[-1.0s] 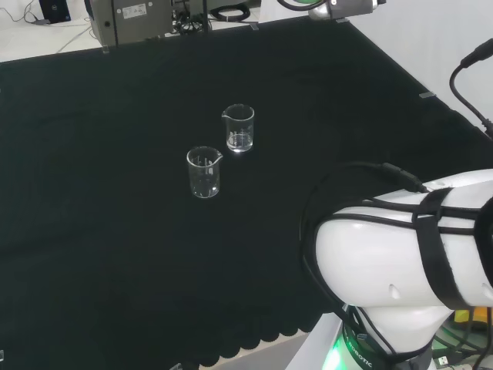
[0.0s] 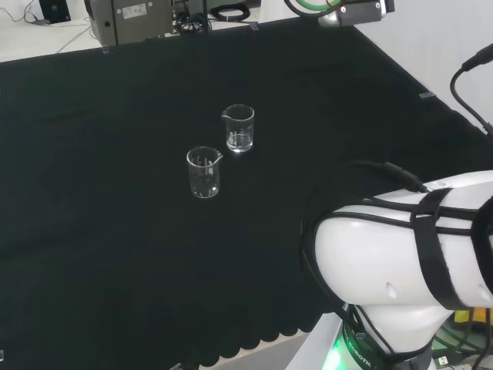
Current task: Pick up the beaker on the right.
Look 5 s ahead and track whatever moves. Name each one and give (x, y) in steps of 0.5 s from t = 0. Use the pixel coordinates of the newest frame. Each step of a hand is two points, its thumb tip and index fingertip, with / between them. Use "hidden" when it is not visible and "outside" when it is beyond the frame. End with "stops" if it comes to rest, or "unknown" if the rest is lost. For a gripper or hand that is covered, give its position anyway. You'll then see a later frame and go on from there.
white five-fingered robot hand: outside outside (286, 45)/(296, 8) (286, 70)/(295, 36) (284, 82)/(292, 49) (274, 92)/(281, 59) (265, 107)/(268, 74) (258, 115)/(260, 81) (250, 123)/(251, 87) (244, 128)/(244, 92) (238, 131)/(238, 94)

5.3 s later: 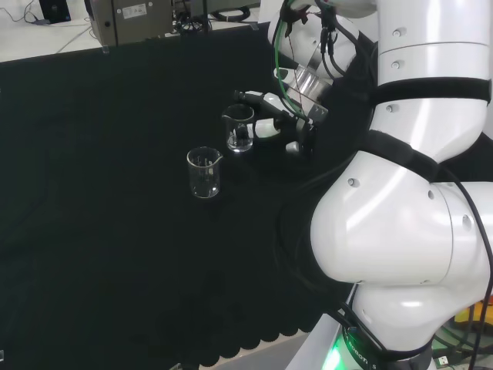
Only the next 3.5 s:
glass beaker with clear liquid: (240, 128) (238, 128) (237, 128) (237, 128) (236, 128) (235, 128) (238, 121) (245, 109)
white five-fingered robot hand: (235, 133)/(235, 95) (232, 133)/(231, 96) (230, 133)/(226, 96) (228, 133)/(227, 100) (227, 134)/(225, 107) (226, 135)/(224, 113) (228, 129)/(227, 108) (233, 119)/(232, 97)

